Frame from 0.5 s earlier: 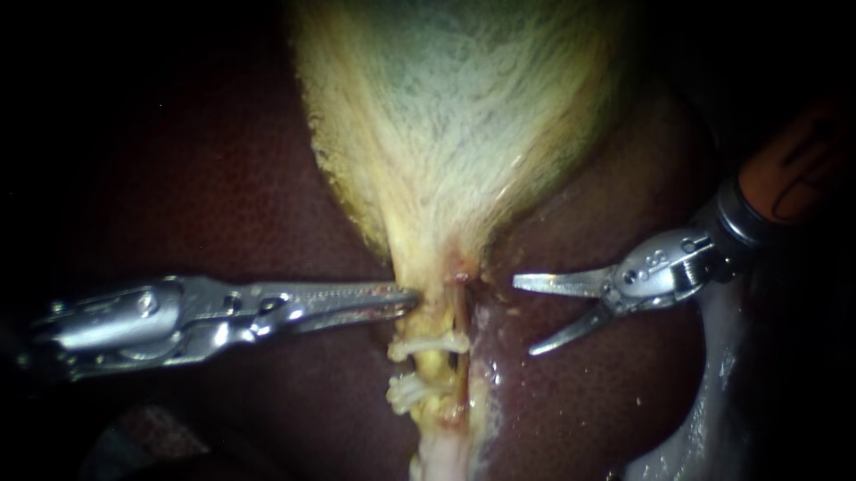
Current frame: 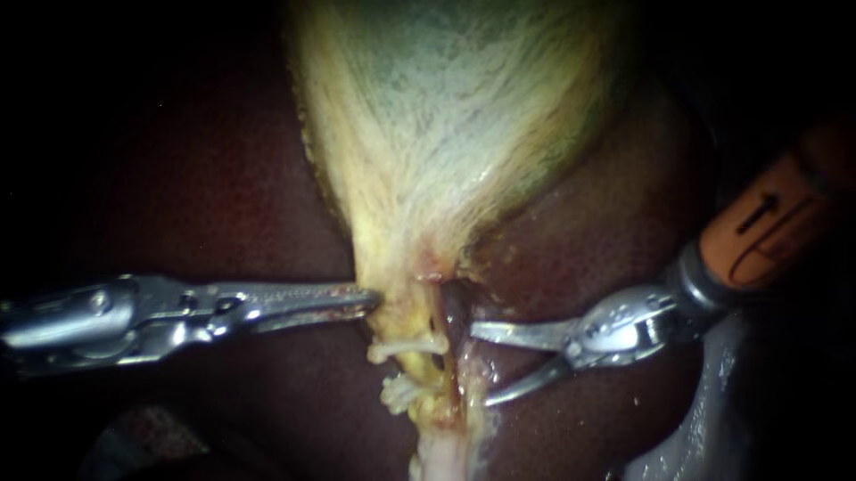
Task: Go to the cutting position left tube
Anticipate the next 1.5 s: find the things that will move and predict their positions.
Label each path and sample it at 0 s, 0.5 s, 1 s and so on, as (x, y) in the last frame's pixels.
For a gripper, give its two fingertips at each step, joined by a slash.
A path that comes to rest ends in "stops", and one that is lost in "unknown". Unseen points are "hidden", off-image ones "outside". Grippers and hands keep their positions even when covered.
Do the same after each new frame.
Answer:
white surgical clip: (408, 349) (379, 350) (377, 358) (376, 364)
pair of white surgical clips: (409, 394) (389, 394) (388, 405) (380, 406)
left gripper: (381, 294)/(377, 305) (344, 290)/(340, 301) (344, 307)/(338, 318) (350, 309)/(345, 320)
right gripper: (471, 329)/(486, 402) (416, 369)/(429, 436) (404, 350)/(419, 417) (366, 366)/(367, 429)

